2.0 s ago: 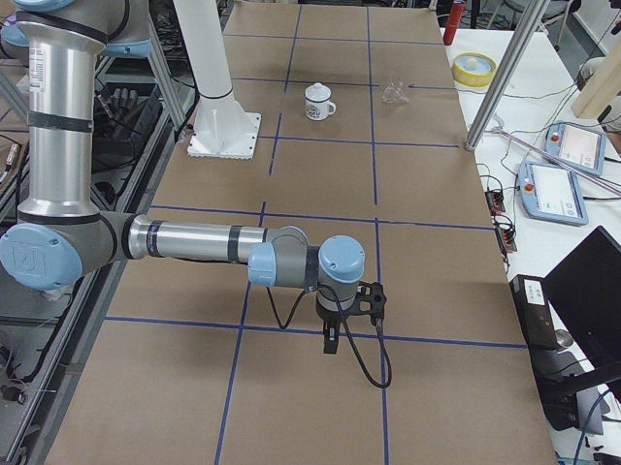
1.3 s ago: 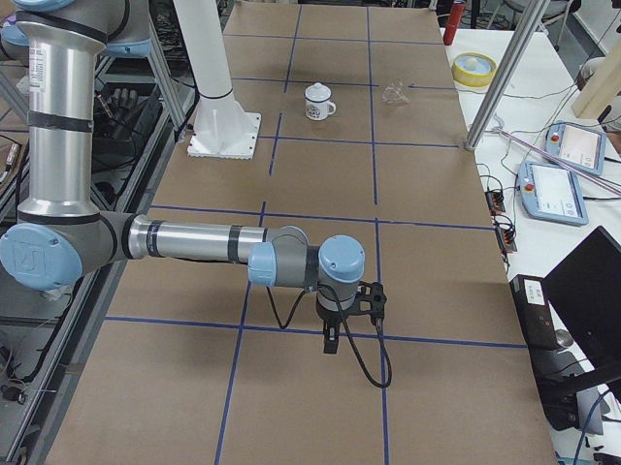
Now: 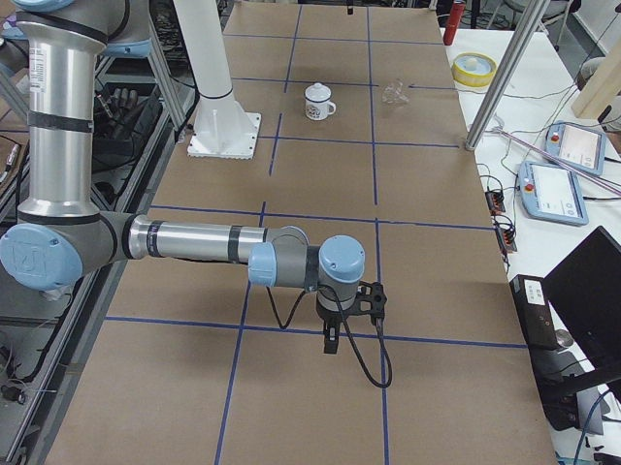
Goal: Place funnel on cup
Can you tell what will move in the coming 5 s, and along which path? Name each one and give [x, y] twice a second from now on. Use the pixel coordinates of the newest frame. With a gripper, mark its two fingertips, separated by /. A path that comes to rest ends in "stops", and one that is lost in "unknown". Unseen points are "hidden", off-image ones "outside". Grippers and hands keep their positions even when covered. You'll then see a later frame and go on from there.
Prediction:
white lid with knob: [317, 91] [317, 91] [317, 91] [317, 91] [317, 91] [317, 91] [317, 91] [323, 87] [330, 83] [336, 79] [338, 84]
robot's left gripper: [348, 13]/[348, 21] [333, 45]/[334, 54] [318, 69]/[319, 81] [316, 82]/[317, 94] [317, 83]/[318, 96] [317, 85]/[318, 95] [318, 88]/[318, 94] [322, 75]/[322, 79] [332, 61]/[331, 65] [336, 74]/[336, 78] [337, 81]/[337, 85]

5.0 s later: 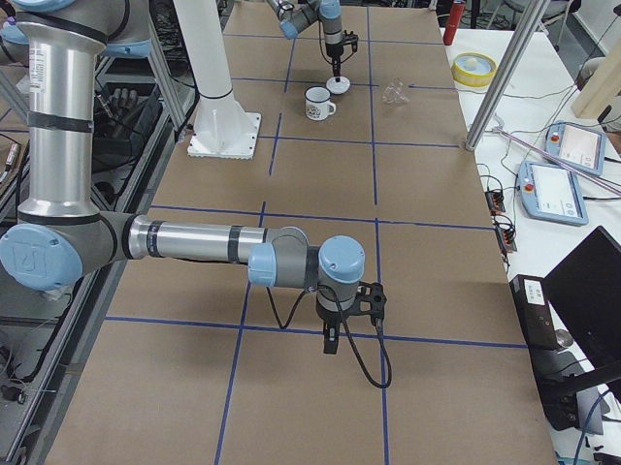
clear funnel: [395, 93] [395, 93] [395, 93] [395, 93] [395, 93] [395, 93] [394, 86] [392, 69] [390, 53] [368, 55] [341, 61]
robot's left gripper: [337, 81]/[337, 85] [338, 77]/[337, 87] [342, 73]/[345, 83] [362, 76]/[375, 80] [383, 82]/[398, 81] [390, 88]/[403, 86] [394, 92]/[404, 91] [404, 85]/[406, 85] [396, 53]/[398, 53] [362, 41]/[363, 42] [330, 66]/[330, 67]

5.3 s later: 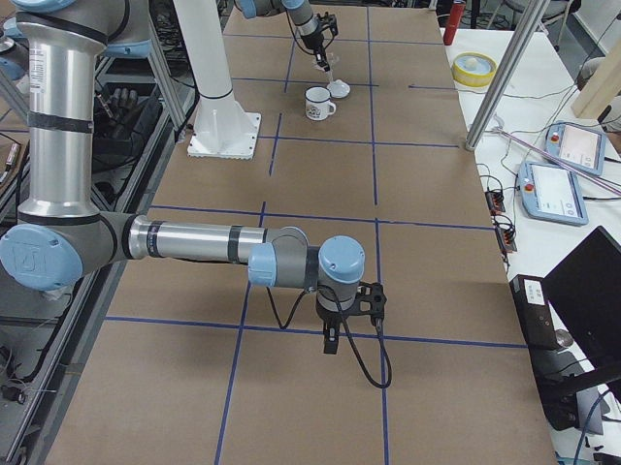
clear funnel: [327, 65] [323, 76] [319, 87] stops
robot's left gripper: [326, 74]/[326, 76] [323, 86]/[323, 88] [321, 91]/[321, 93] [322, 82]/[323, 98] [331, 76]/[331, 91] [360, 56]/[357, 68] [383, 30]/[379, 42] [372, 4]/[368, 13] outside/[346, 1] outside outside

